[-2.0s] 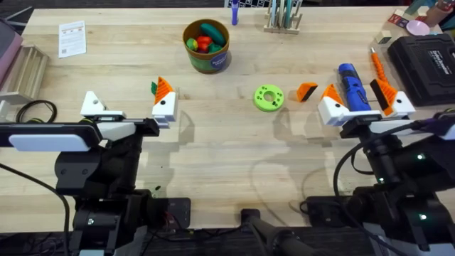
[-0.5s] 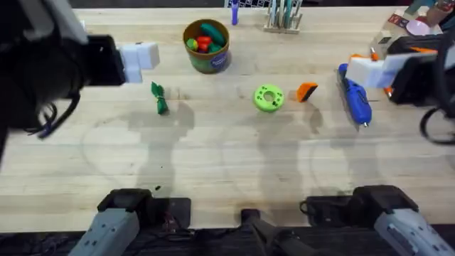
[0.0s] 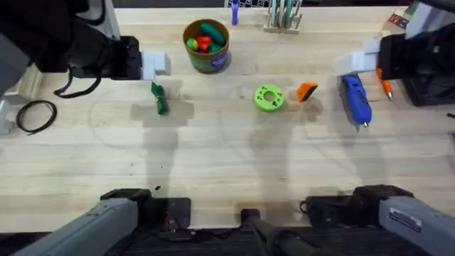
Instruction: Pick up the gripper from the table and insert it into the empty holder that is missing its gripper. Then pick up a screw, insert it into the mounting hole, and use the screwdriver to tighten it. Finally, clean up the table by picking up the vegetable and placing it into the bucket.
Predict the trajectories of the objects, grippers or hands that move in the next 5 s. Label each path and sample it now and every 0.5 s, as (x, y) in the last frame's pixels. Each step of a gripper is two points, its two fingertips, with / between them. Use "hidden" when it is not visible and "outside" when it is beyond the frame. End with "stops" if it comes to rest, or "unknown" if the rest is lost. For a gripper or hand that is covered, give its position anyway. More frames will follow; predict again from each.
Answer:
left gripper: (98, 73)/(163, 72) (109, 82)/(169, 79) (121, 91)/(174, 87) (126, 98)/(177, 93) (123, 101)/(174, 96) (127, 102)/(169, 99) (144, 98)/(156, 100) (137, 87)/(152, 91) (117, 61)/(133, 65) (99, 59)/(130, 59) (55, 60)/(144, 47)

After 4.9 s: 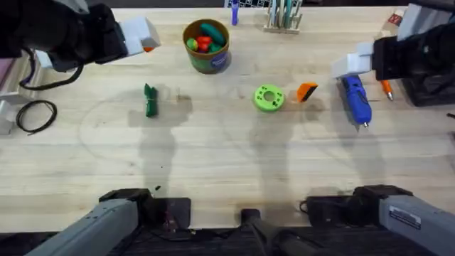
left gripper: (60, 66)/(147, 52) (36, 36)/(131, 27) (53, 45)/(144, 38) (70, 55)/(158, 50) (93, 67)/(174, 66) (141, 85)/(205, 104) (171, 96)/(224, 129) (177, 98)/(227, 136) (182, 100)/(230, 145) (186, 103)/(232, 150) (187, 103)/(232, 151)

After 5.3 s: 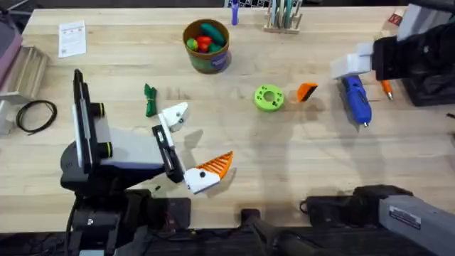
orange gripper finger piece: (306, 92) (306, 92) (306, 92) (306, 92) (306, 92) (306, 92) (306, 92) (306, 92) (310, 85) (306, 74) (281, 73)
right gripper: (341, 75)/(397, 73) (340, 75)/(396, 73) (335, 76)/(389, 73) (317, 80)/(366, 72) (303, 86)/(343, 78) (297, 90)/(332, 83) (292, 94)/(323, 87) (299, 93)/(316, 89) (308, 85)/(315, 85) (305, 74)/(311, 78) (282, 72)/(288, 79)

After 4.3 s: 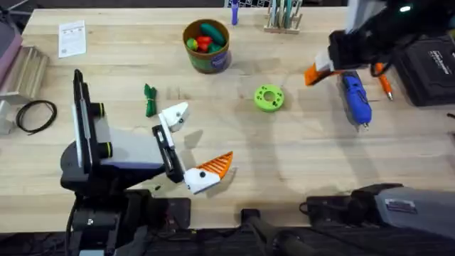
orange gripper finger piece: (316, 74) (291, 73) (265, 73) (240, 72) (226, 98) (214, 110) (207, 114) (204, 117) (200, 117) (198, 115) (190, 116)
right gripper: (314, 75)/(321, 78) (291, 73)/(297, 78) (268, 71)/(274, 79) (246, 69)/(250, 80) (233, 93)/(238, 103) (221, 105)/(226, 114) (214, 109)/(220, 118) (211, 111)/(218, 120) (208, 110)/(214, 119) (205, 110)/(211, 119) (195, 110)/(202, 120)

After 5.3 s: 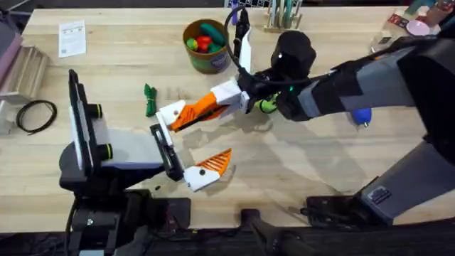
left gripper: (184, 100)/(231, 148) (183, 99)/(231, 146) (182, 99)/(230, 145) (182, 99)/(230, 144) (198, 106)/(231, 148) (213, 113)/(232, 151) stops
right gripper: (192, 109)/(198, 119) (190, 106)/(196, 117) (188, 105)/(194, 115) (188, 105)/(194, 115) (185, 98)/(195, 113) (189, 90)/(204, 109) (223, 86)/(245, 97) (252, 84)/(281, 87) (259, 89)/(295, 84) (262, 94)/(300, 85) (261, 99)/(294, 92)

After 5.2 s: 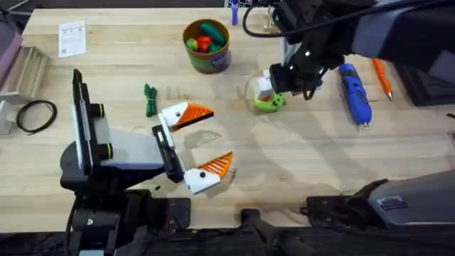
right gripper: (262, 101)/(292, 95) (259, 104)/(284, 98) (258, 105)/(281, 99) (263, 106)/(276, 102) (268, 105)/(273, 104) (274, 104)/(280, 103) (288, 80)/(293, 78) (259, 71)/(264, 70) (209, 93)/(216, 94) (184, 114)/(190, 116) (177, 118)/(183, 119)

